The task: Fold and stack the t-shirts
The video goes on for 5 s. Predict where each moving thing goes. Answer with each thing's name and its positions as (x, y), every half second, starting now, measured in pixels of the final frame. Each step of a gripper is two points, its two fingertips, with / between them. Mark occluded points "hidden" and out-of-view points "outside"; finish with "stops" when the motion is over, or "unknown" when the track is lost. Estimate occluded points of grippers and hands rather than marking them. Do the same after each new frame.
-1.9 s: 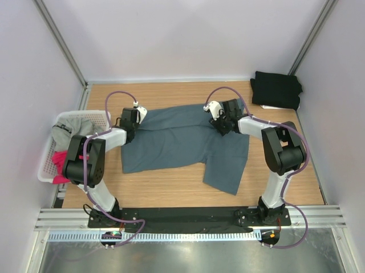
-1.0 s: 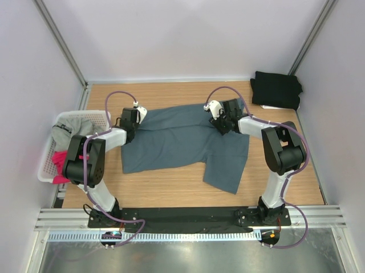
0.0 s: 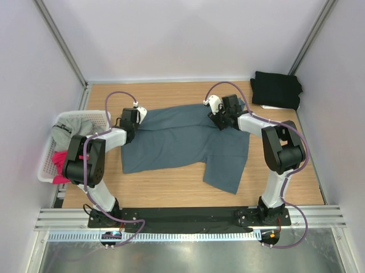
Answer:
robot's left gripper: (125, 131)/(125, 131) (125, 131)/(125, 131) (125, 131)/(125, 131) (125, 131)/(125, 131) (124, 131)/(125, 131) (124, 131)/(125, 131) (124, 131)/(125, 131) (124, 131)/(124, 131) (124, 124)/(137, 130) (136, 116)/(149, 120) (135, 118)/(148, 121)
robot's right gripper: (216, 125)/(220, 121) (217, 125)/(221, 121) (217, 128)/(221, 124) (217, 129)/(220, 125) (218, 126)/(221, 123) (218, 126)/(219, 125) (209, 128)/(213, 124) (215, 128)/(219, 125) (226, 117)/(230, 115) (224, 117)/(228, 116) (229, 113)/(234, 113)

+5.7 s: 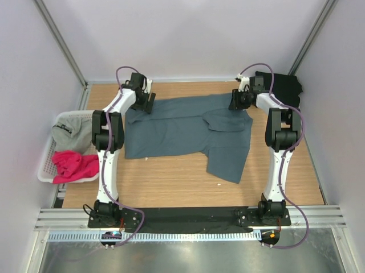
robot's left gripper: (137, 110)/(149, 113) (126, 94)/(145, 98) (122, 133)/(139, 138) (119, 134)/(136, 140) (120, 135)/(136, 142) (119, 136)/(136, 142) (118, 140)/(132, 146) (116, 145)/(127, 149) (120, 153)/(130, 157) (124, 156)/(130, 158) (128, 159)/(128, 159)
robot's right gripper: (230, 109)/(235, 108) (239, 107)/(245, 105) (238, 148)/(241, 143) (235, 174)/(236, 167) (240, 186)/(240, 179) (236, 185)/(236, 179) (235, 180)/(235, 180) (234, 173)/(234, 173) stops

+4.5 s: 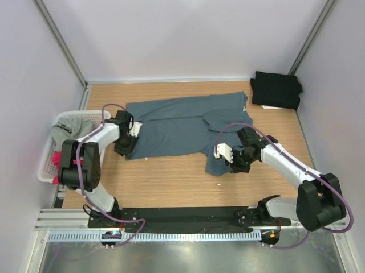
blue-grey t-shirt: (193, 129) (193, 129) (192, 127) (188, 124) (188, 125) (188, 125) (188, 125) (189, 119) (190, 115) stops
robot's left gripper: (124, 156)/(129, 158) (128, 159)/(128, 159) (124, 144)/(124, 144) (122, 128)/(124, 129) (125, 151)/(130, 152) (127, 156)/(131, 157) (128, 154)/(128, 154) (127, 124)/(127, 124) (130, 115)/(130, 115) (126, 112)/(127, 112) (123, 115)/(134, 116)
robot's right gripper: (234, 171)/(234, 171) (235, 171)/(235, 170) (234, 154)/(234, 153) (237, 117)/(237, 117) (236, 120)/(236, 120) (236, 120)/(236, 119) (236, 119)/(236, 119) (243, 102)/(243, 101) (237, 88)/(237, 88) (233, 87)/(233, 87) (231, 97)/(239, 93)

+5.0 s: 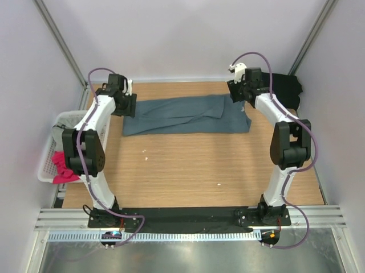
robot's left gripper: (123, 115)/(134, 116) (133, 131)/(142, 132) (133, 132)/(143, 133) (133, 132)/(143, 133) (133, 132)/(142, 133) (133, 132)/(142, 133) (131, 130)/(141, 131) (131, 130)/(141, 131) (131, 131)/(140, 132) (131, 131)/(140, 132) (127, 116)/(141, 119)
robot's right gripper: (231, 97)/(239, 93) (219, 107)/(226, 105) (216, 116)/(222, 114) (217, 116)/(219, 116) (215, 104)/(215, 104) (205, 100)/(210, 99) (209, 102)/(215, 100) (209, 113)/(215, 112) (204, 101)/(209, 100) (190, 104)/(196, 102) (208, 97)/(215, 95)

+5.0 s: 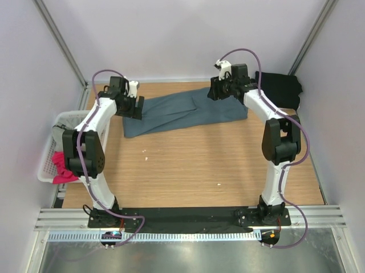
blue-grey t-shirt: (186, 110) (186, 110) (186, 110) (185, 111) (183, 112) (182, 113) (181, 113) (181, 113) (181, 113) (182, 117) (185, 125)
robot's left gripper: (127, 116)/(141, 118) (124, 127)/(136, 130) (131, 136)/(131, 136) (133, 150)/(133, 150) (124, 131)/(137, 135) (143, 138)/(149, 141) (148, 144)/(153, 147) (153, 147)/(156, 150) (143, 146)/(147, 151) (144, 156)/(144, 156) (171, 173)/(172, 173)
robot's right gripper: (207, 97)/(214, 94) (213, 112)/(220, 110) (216, 113)/(223, 111) (215, 108)/(221, 106) (216, 106)/(223, 104) (217, 103)/(224, 101) (216, 104)/(223, 103) (217, 106)/(224, 104) (216, 106)/(224, 105) (217, 106)/(224, 105) (213, 102)/(221, 100)

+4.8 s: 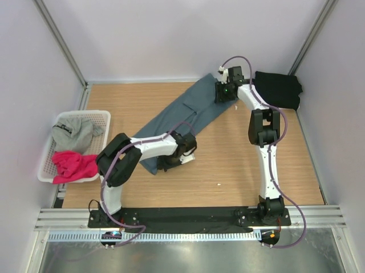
blue-grey t-shirt: (182, 121) (187, 130) (190, 137) (191, 138) (191, 139) (191, 140) (190, 140) (190, 140) (190, 140) (190, 140) (193, 128)
robot's left gripper: (158, 168)/(158, 168) (184, 178)/(184, 178) (201, 187)/(201, 187) (206, 186)/(206, 186) (209, 174)/(210, 196) (169, 144)/(182, 159) (149, 158)/(162, 155) (155, 171)/(165, 165) (160, 182)/(166, 180) (163, 183)/(163, 183) (170, 163)/(170, 163)
robot's right gripper: (215, 102)/(222, 101) (210, 102)/(218, 101) (204, 101)/(211, 100) (199, 100)/(206, 99) (206, 97)/(215, 95) (214, 116)/(223, 116) (210, 156)/(217, 164) (209, 173)/(217, 180) (205, 180)/(212, 187) (206, 183)/(206, 183) (209, 159)/(209, 159)

